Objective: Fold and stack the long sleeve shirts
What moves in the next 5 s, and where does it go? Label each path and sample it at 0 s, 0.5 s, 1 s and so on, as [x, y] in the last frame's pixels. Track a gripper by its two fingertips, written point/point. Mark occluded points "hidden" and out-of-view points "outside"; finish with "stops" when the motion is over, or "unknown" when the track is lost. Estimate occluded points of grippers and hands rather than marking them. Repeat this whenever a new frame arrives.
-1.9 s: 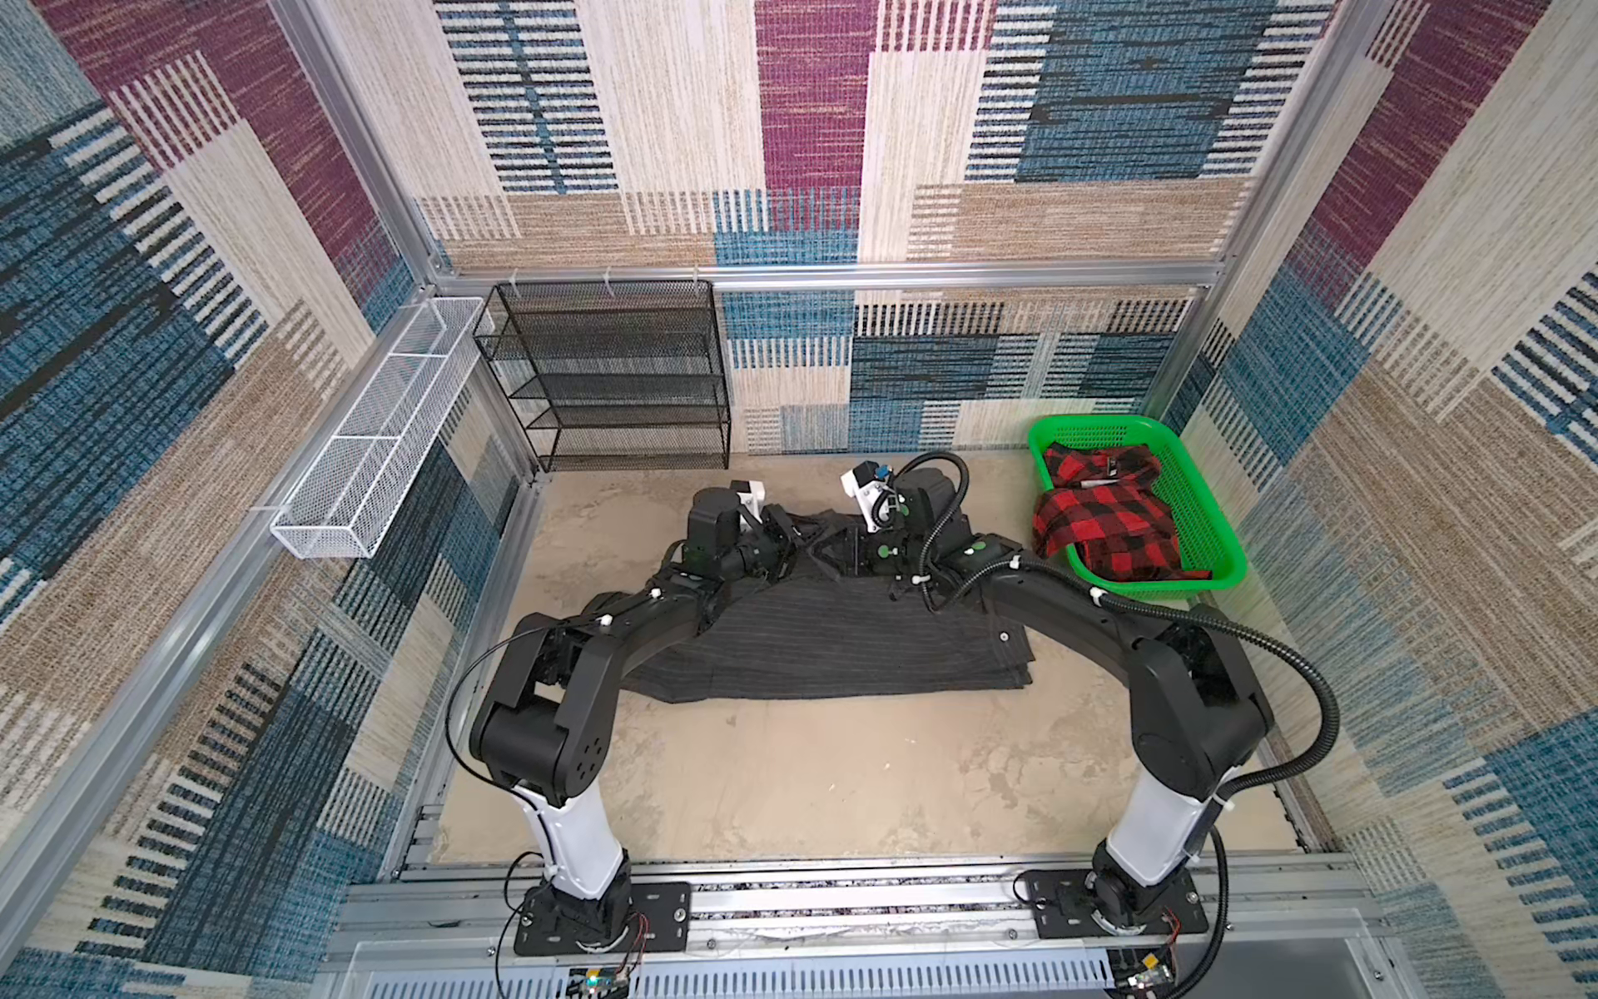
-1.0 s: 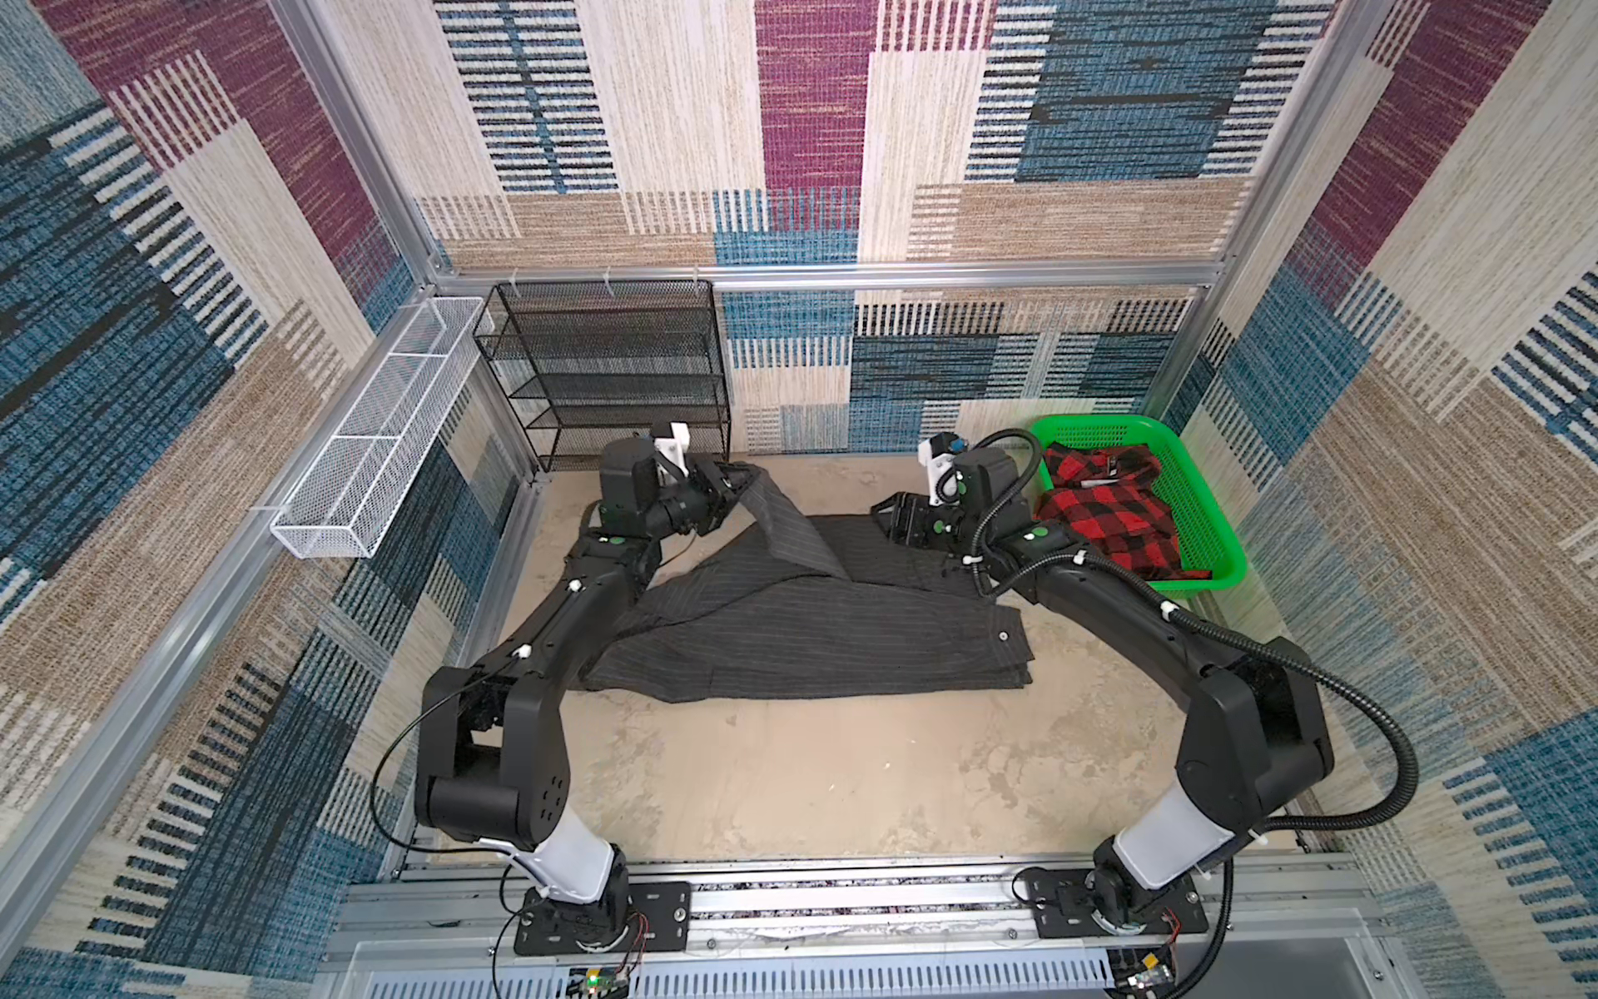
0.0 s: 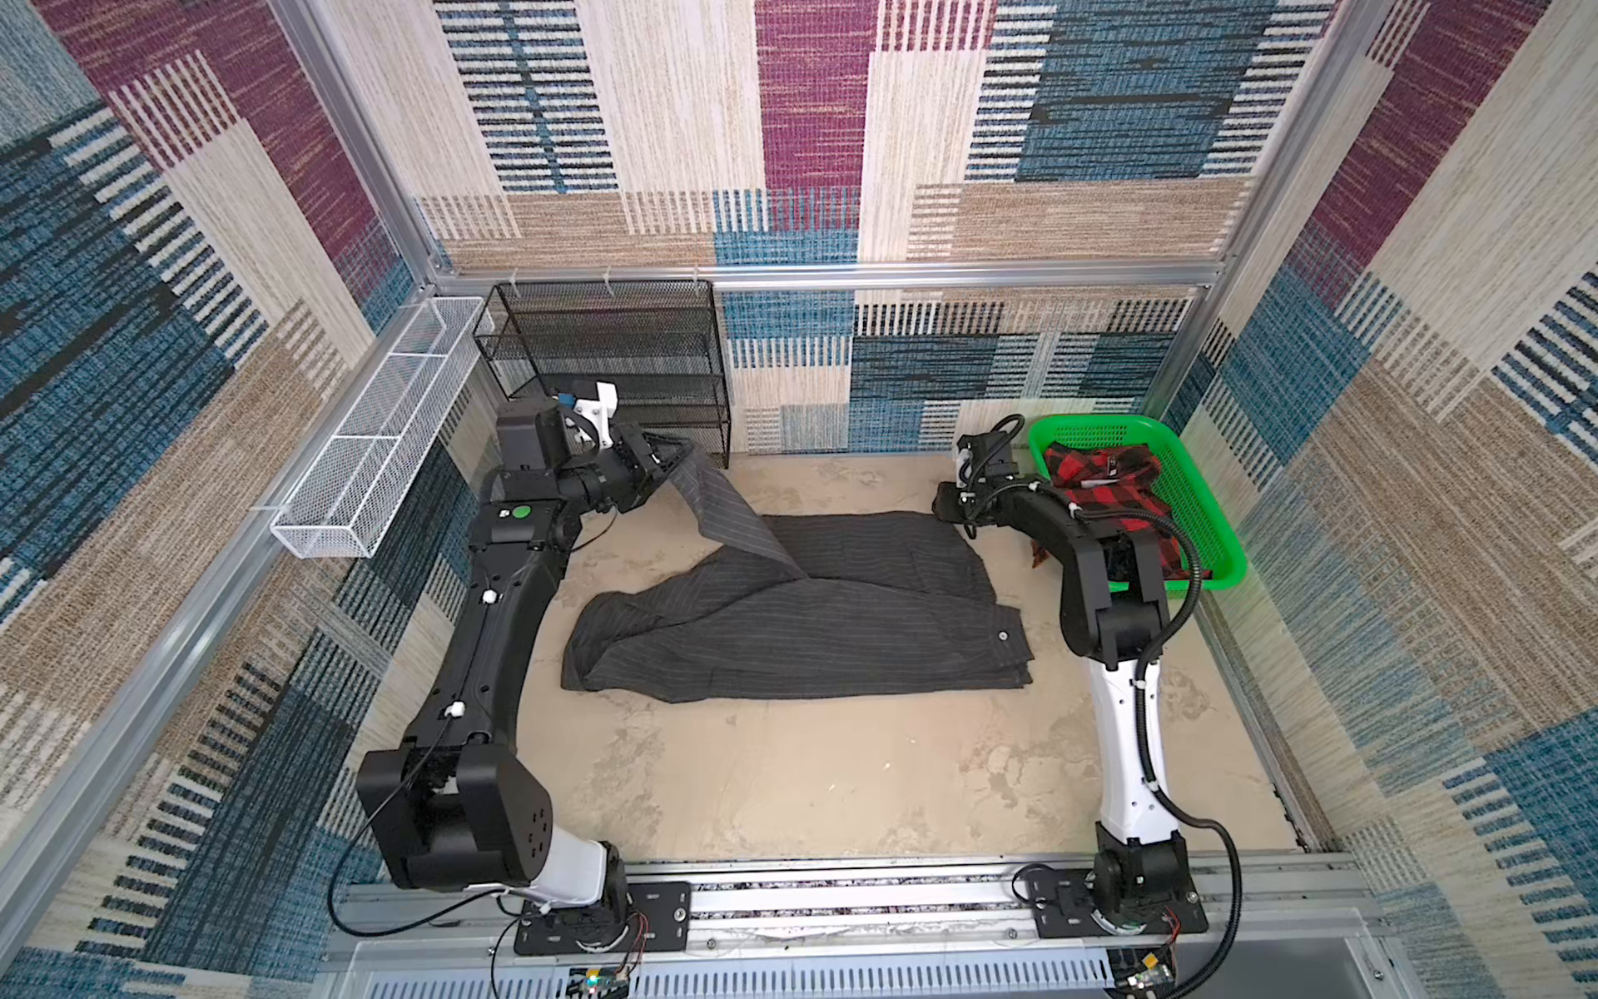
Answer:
dark gray pinstriped shirt: [809, 604] [809, 604] [806, 601] [795, 595] [785, 589] [782, 595] [782, 606] stops
robot's left gripper: [690, 447]/[691, 444] [692, 452]/[693, 450] [670, 422]/[672, 420] [649, 335]/[650, 333] [637, 345]/[638, 344] [641, 401]/[642, 400] [639, 460]/[640, 459] [622, 508]/[623, 506] [619, 531]/[620, 529] [616, 519]/[617, 516] [595, 496]/[595, 493]
robot's right gripper: [935, 505]/[955, 507] [935, 516]/[949, 517] [946, 506]/[946, 506] [950, 495]/[950, 495] [958, 484]/[958, 484] [970, 541]/[970, 541] [982, 569]/[982, 569] [989, 598]/[991, 598] [991, 577]/[1007, 582] [974, 596]/[994, 603] [981, 588]/[981, 588]

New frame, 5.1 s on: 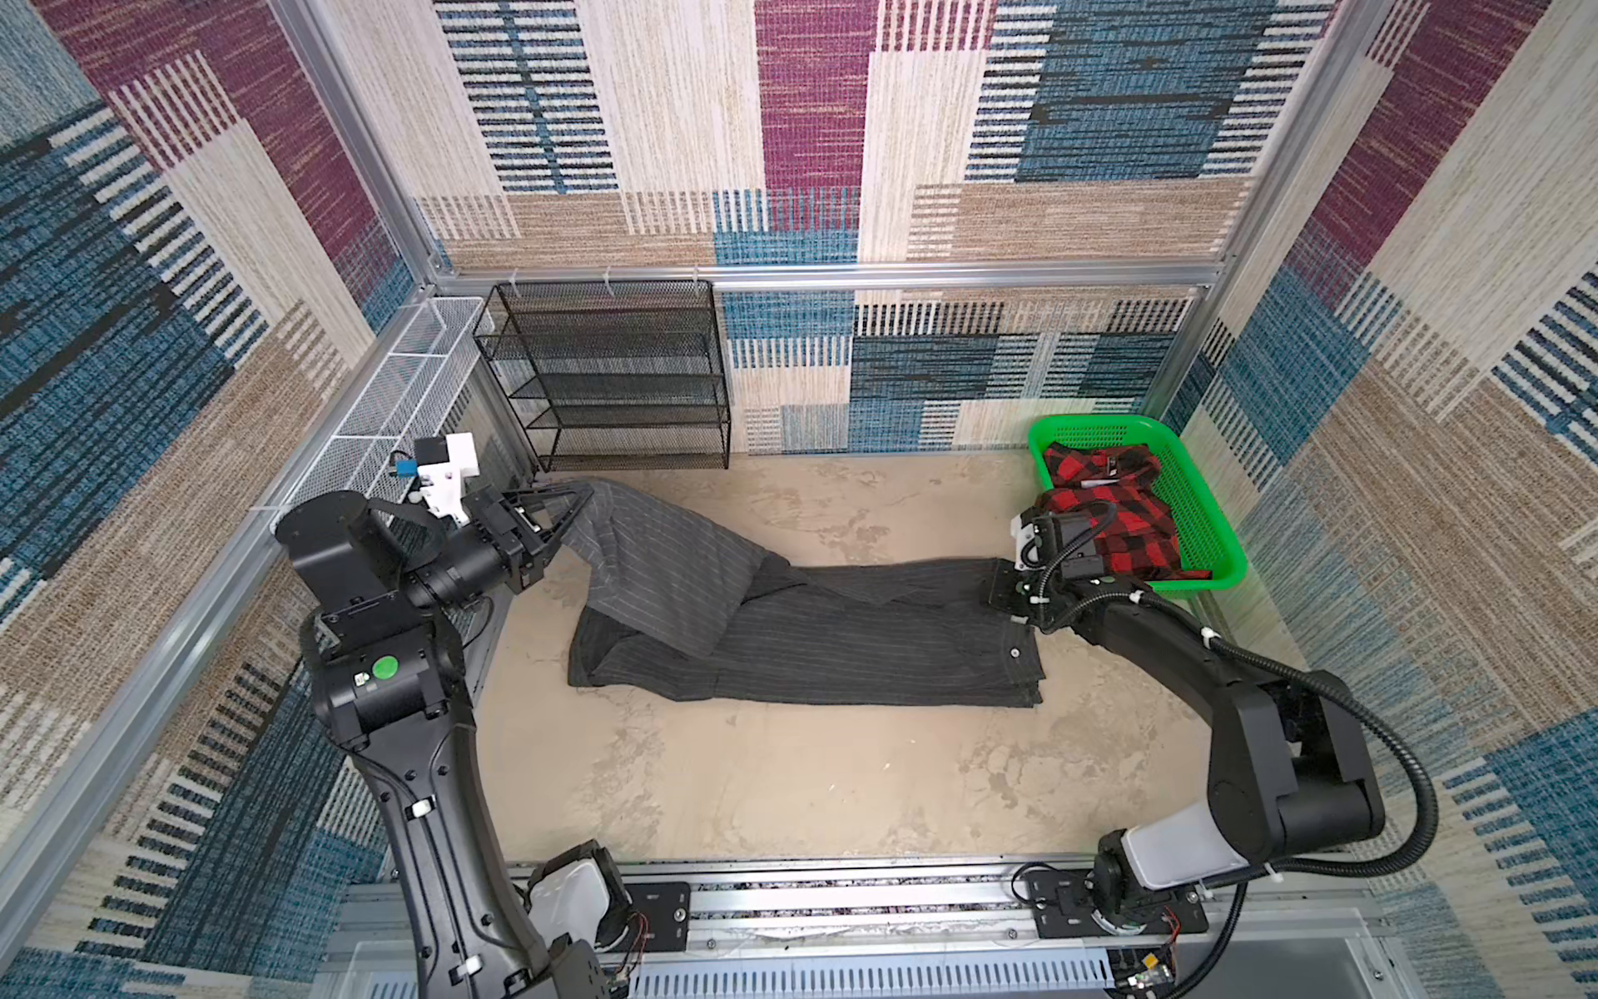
dark gray pinstriped shirt: [779, 617] [769, 612] [762, 614] [762, 615] [772, 619] [790, 632] [799, 637] [810, 638] stops
robot's left gripper: [587, 491]/[588, 488] [544, 453]/[543, 450] [532, 447]/[530, 444] [529, 437]/[527, 434] [564, 478]/[563, 476] [596, 516]/[595, 514] [703, 529]/[703, 527] [871, 538]/[873, 537] [929, 584]/[932, 583] stops
robot's right gripper: [983, 587]/[983, 587] [999, 597]/[999, 597] [1004, 649]/[1004, 649] [995, 620]/[1016, 630] [967, 575]/[989, 582] [971, 626]/[990, 632] [960, 544]/[988, 551] [957, 541]/[991, 545] [961, 562]/[997, 564] [907, 606]/[940, 594] [901, 609]/[924, 600]

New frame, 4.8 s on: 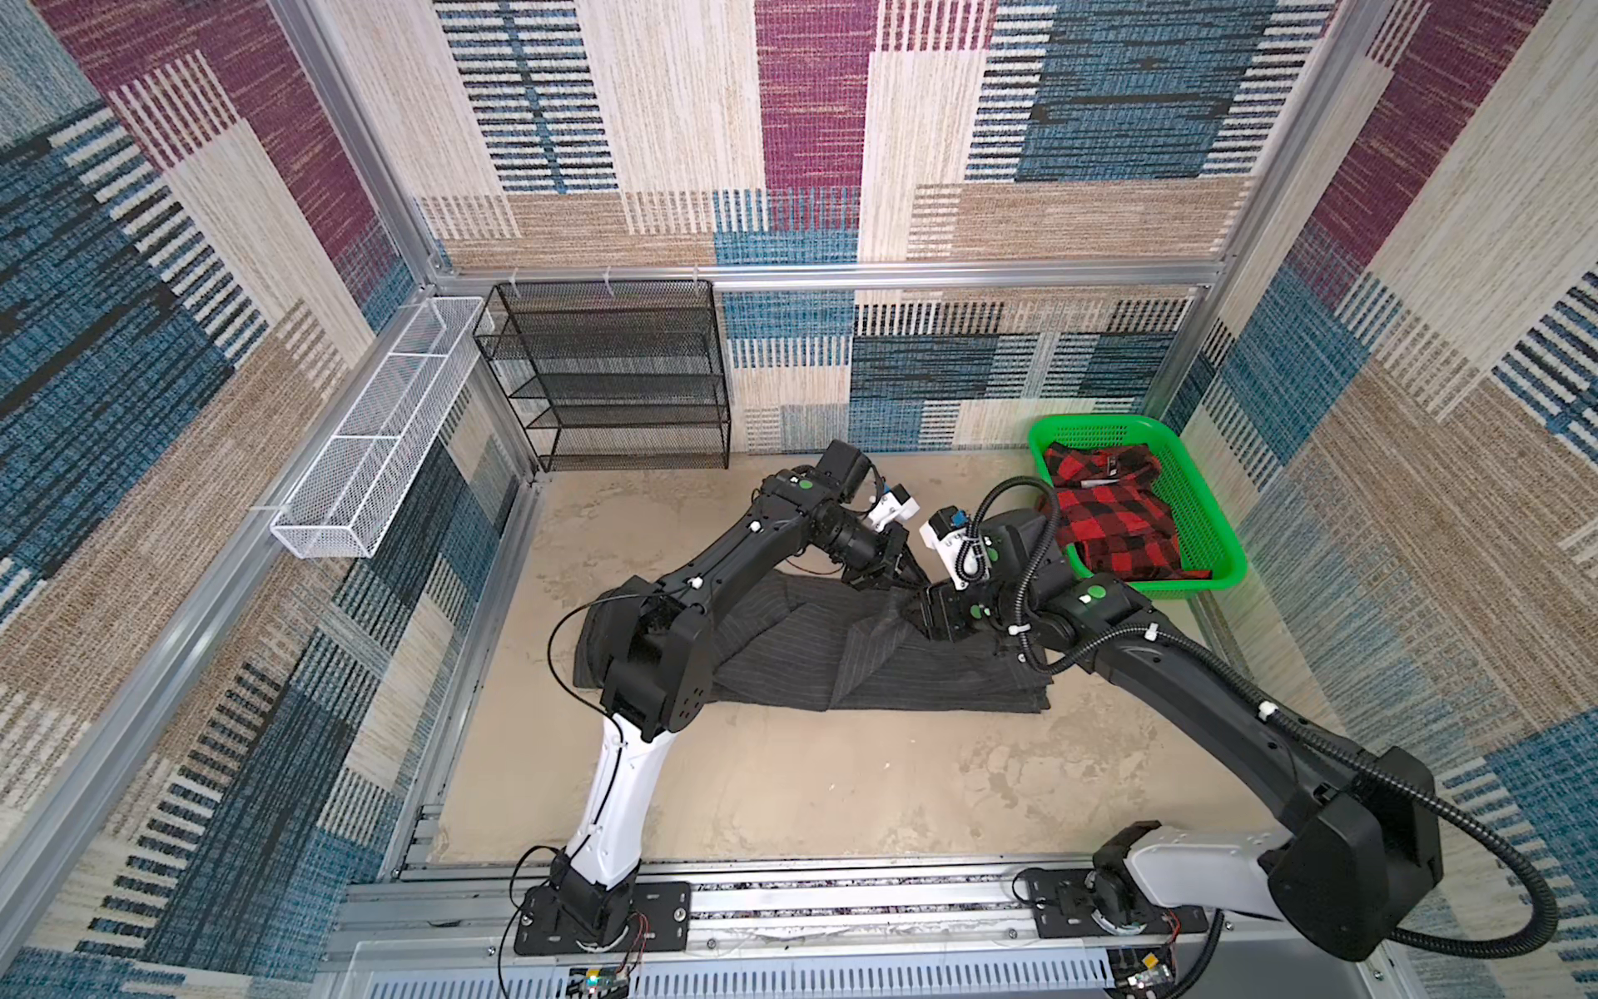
robot's left gripper: [928, 589]/[930, 588] [927, 583]/[930, 582] [918, 571]/[929, 567] [794, 542]/[814, 528] [692, 628]/[718, 610] [674, 693]/[700, 665] [692, 677]/[706, 642] [703, 643]/[705, 637] [698, 618]/[698, 617] [689, 620]/[689, 619] [680, 624]/[681, 624]
robot's right gripper: [899, 611]/[929, 599] [909, 598]/[918, 594] [907, 582]/[910, 581] [898, 535]/[901, 533] [860, 486]/[863, 485] [850, 467]/[853, 466] [853, 465]/[856, 464] [854, 463]/[857, 462] [874, 491]/[877, 490] [902, 494]/[905, 493] [889, 483]/[892, 482]

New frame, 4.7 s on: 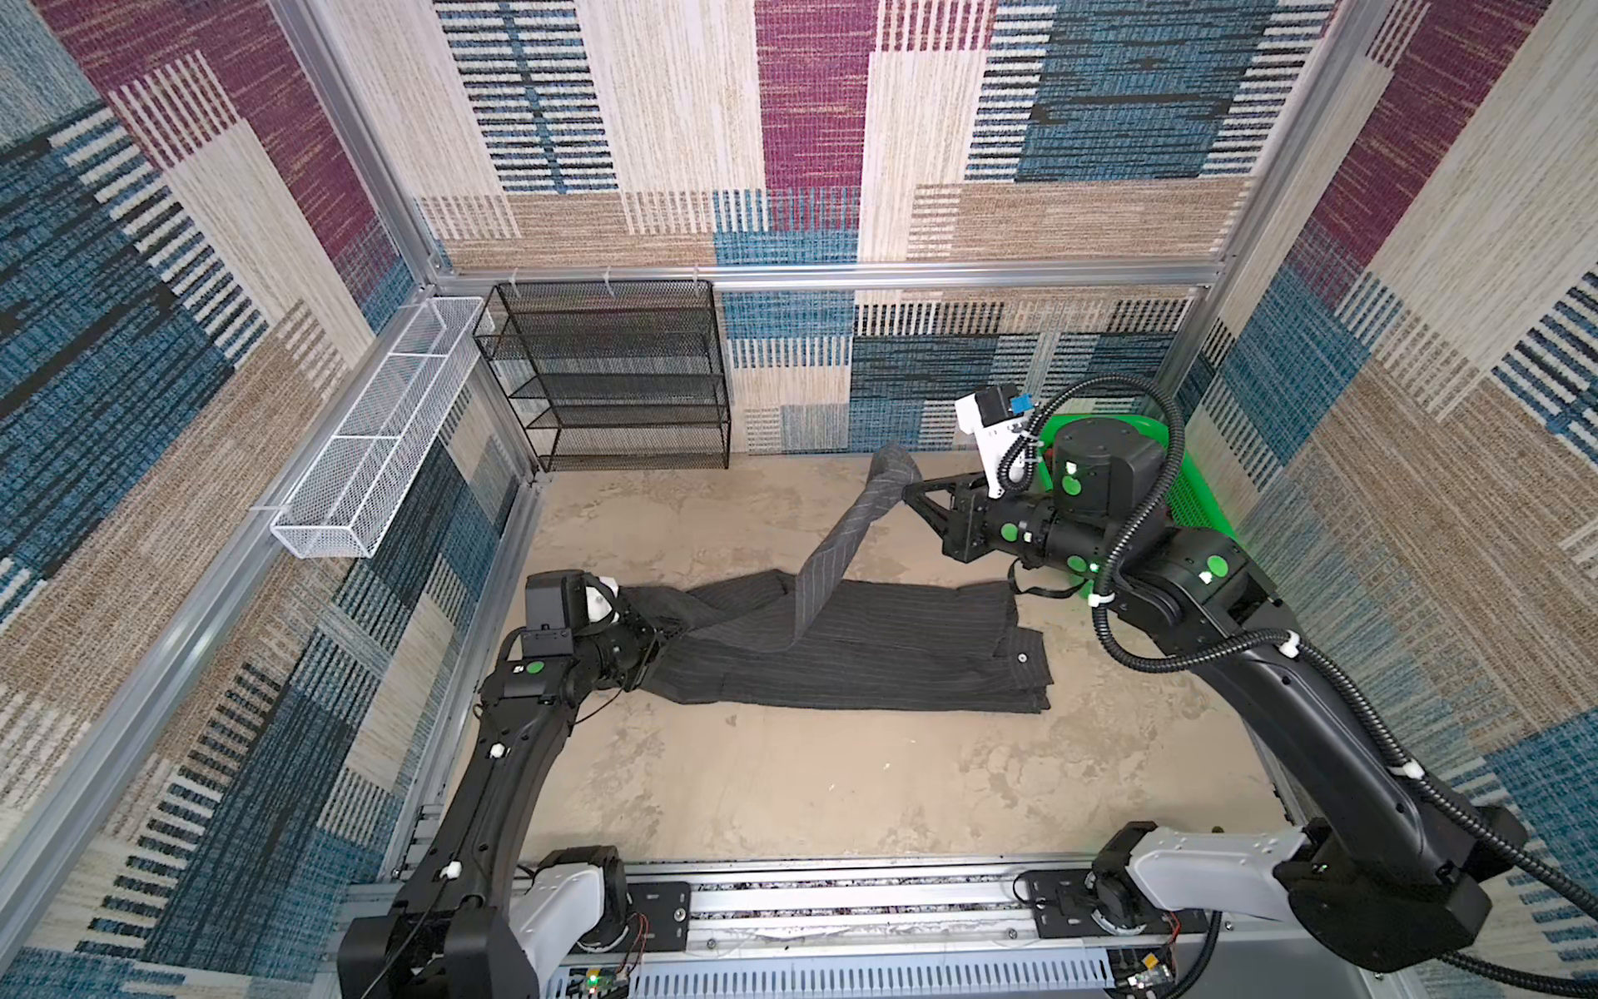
robot's left gripper: [686, 625]/[686, 624] [678, 623]/[678, 622] [675, 630]/[675, 629] [675, 655]/[676, 655] [669, 660]/[669, 660] [655, 654]/[656, 654] [661, 672]/[668, 660] [655, 656]/[665, 628] [653, 632]/[661, 605] [654, 628]/[662, 602] [642, 632]/[653, 606]
robot's right gripper: [904, 493]/[907, 492] [871, 486]/[874, 484] [864, 541]/[867, 539] [938, 533]/[942, 533] [913, 547]/[917, 547] [874, 475]/[877, 474] [833, 461]/[835, 460] [872, 519]/[874, 518] [950, 566]/[953, 565] [968, 613]/[975, 613] [966, 604]/[996, 605]

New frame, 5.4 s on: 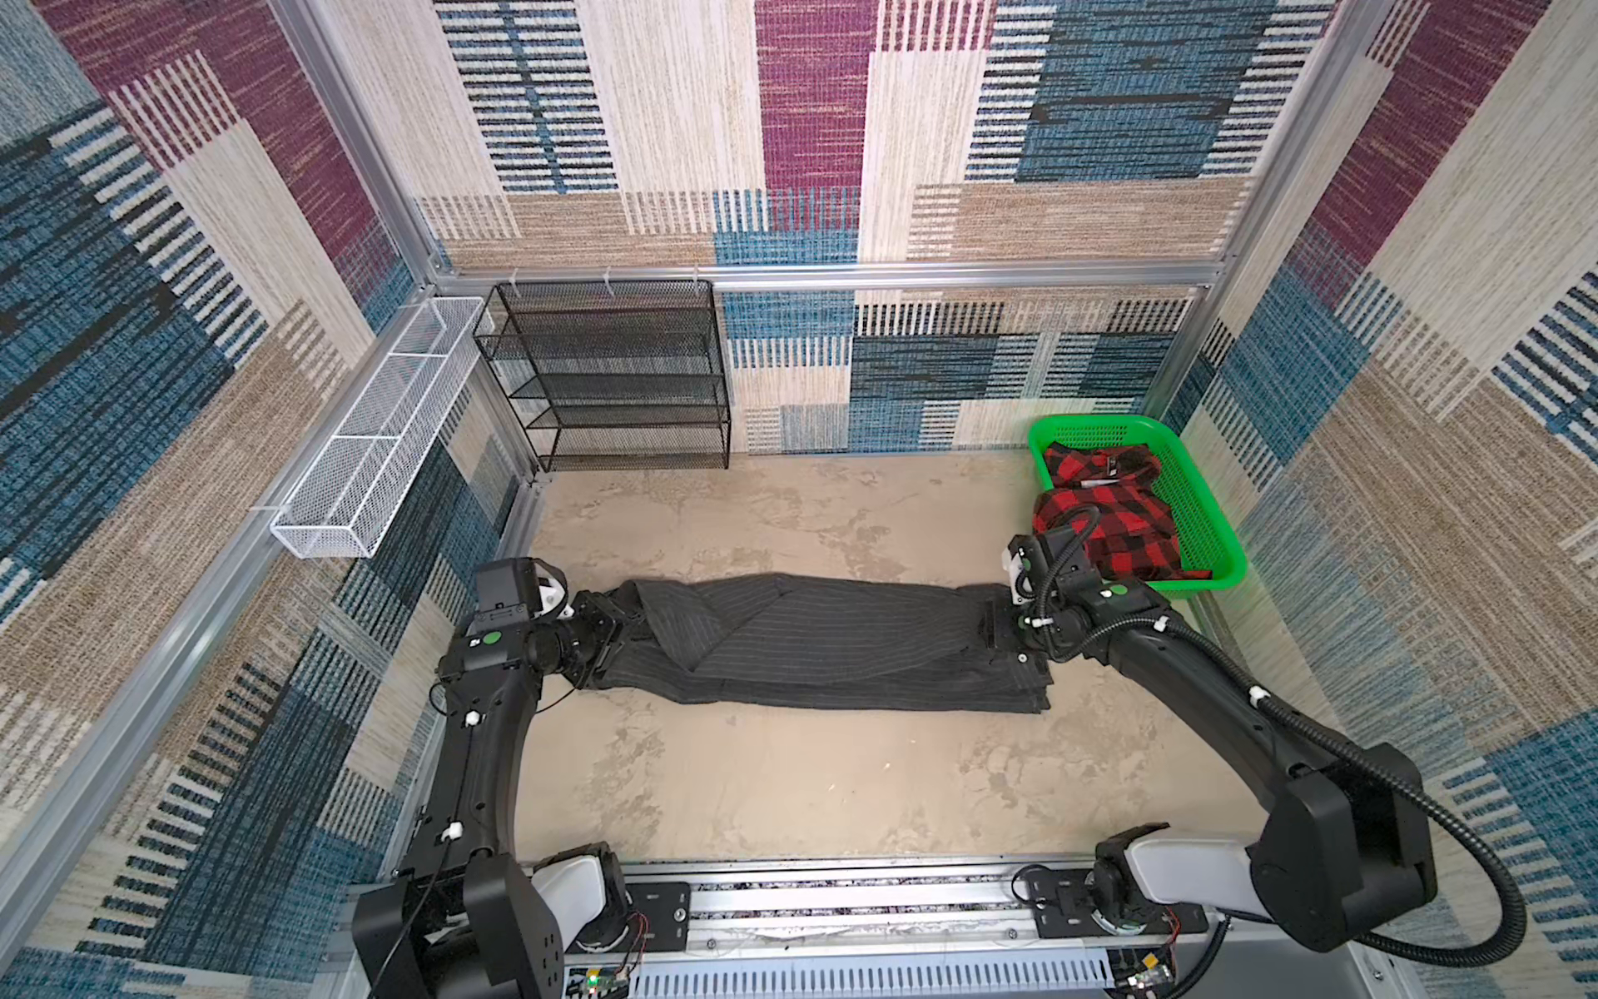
robot's left gripper: [629, 640]/[642, 614] [629, 643]/[642, 616] [631, 647]/[644, 620] [635, 646]/[647, 619] [637, 641]/[649, 616] [670, 631]/[679, 616] [663, 660]/[668, 653] [637, 667]/[642, 660] [649, 614]/[654, 606] [668, 616]/[671, 610] [660, 591]/[663, 586]
robot's right gripper: [979, 631]/[1009, 633] [967, 668]/[1009, 667] [958, 648]/[999, 650] [971, 622]/[1011, 625] [991, 609]/[1031, 615] [917, 577]/[937, 578] [919, 622]/[932, 623] [932, 635]/[942, 637] [883, 593]/[894, 594] [781, 603]/[788, 603] [825, 596]/[831, 597]

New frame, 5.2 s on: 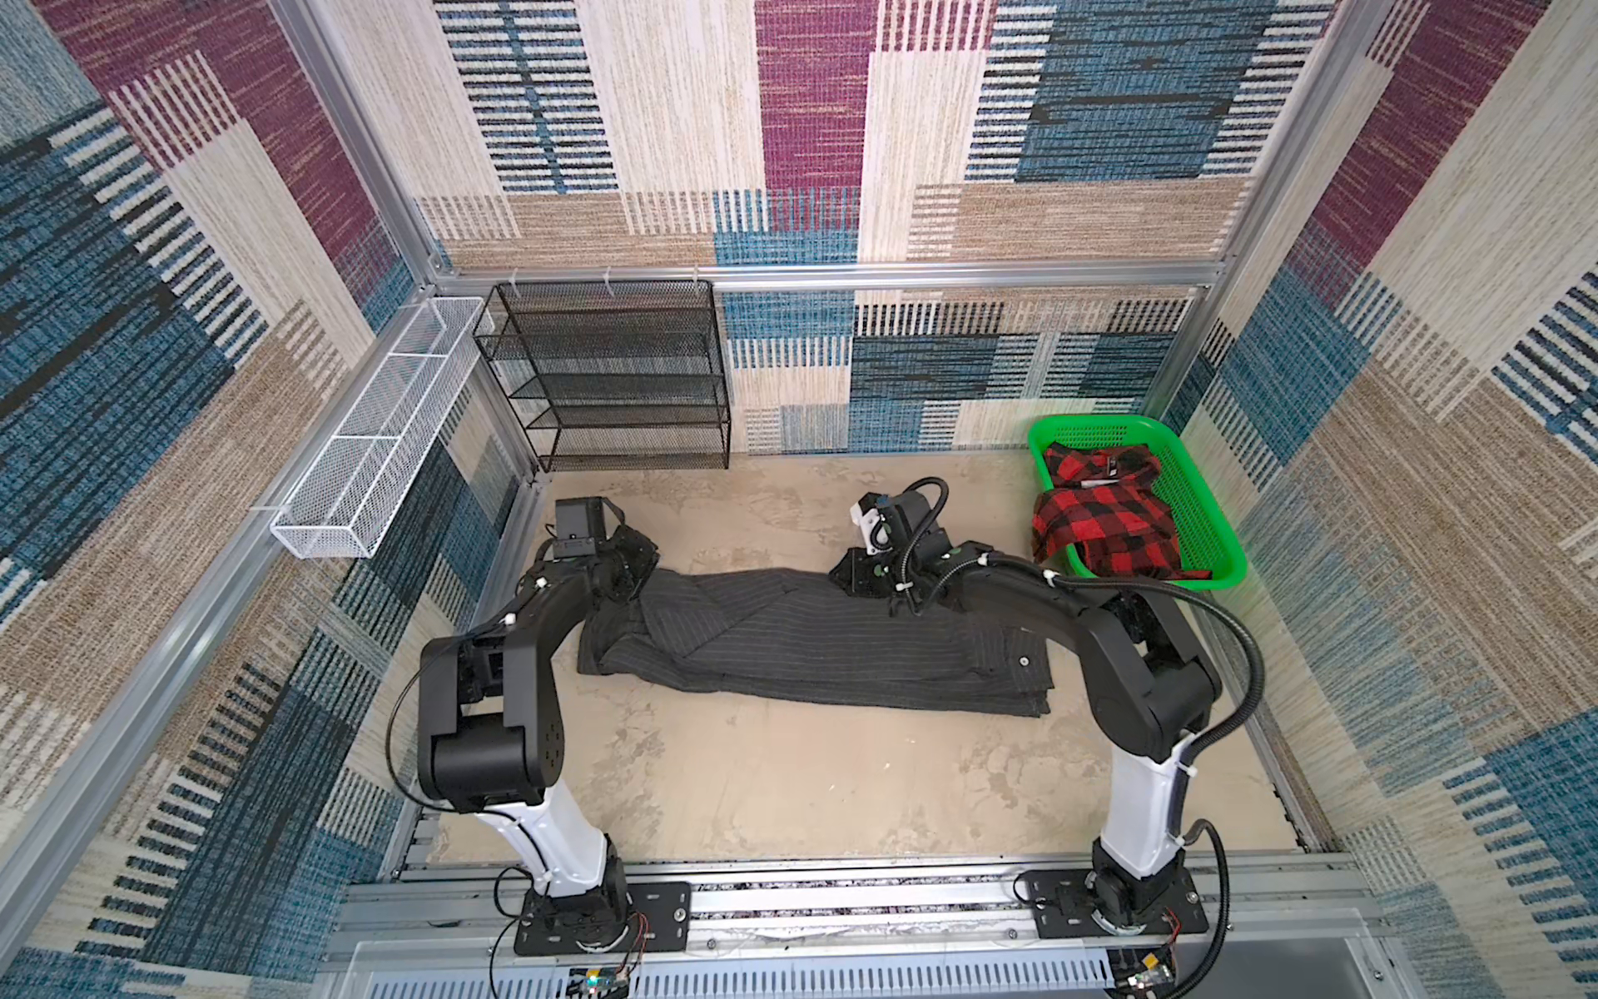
dark gray pinstriped shirt: [814, 637] [815, 638] [816, 639] [822, 636] [819, 647] [819, 649] [787, 664] stops
robot's left gripper: [654, 561]/[657, 554] [676, 665]/[681, 657] [687, 654]/[691, 648] [707, 577]/[710, 573] [705, 560]/[712, 552] [764, 592]/[770, 587] [765, 575]/[777, 565] [717, 649]/[752, 625] [707, 789]/[749, 755] [730, 815]/[764, 782] [743, 803]/[758, 787]
robot's right gripper: [831, 576]/[839, 577] [937, 589]/[949, 591] [963, 634]/[975, 637] [926, 683]/[938, 686] [898, 683]/[913, 683] [889, 709]/[901, 707] [807, 750]/[820, 746] [828, 742]/[862, 732] [850, 799]/[885, 799] [827, 789]/[854, 797] [818, 785]/[830, 789]

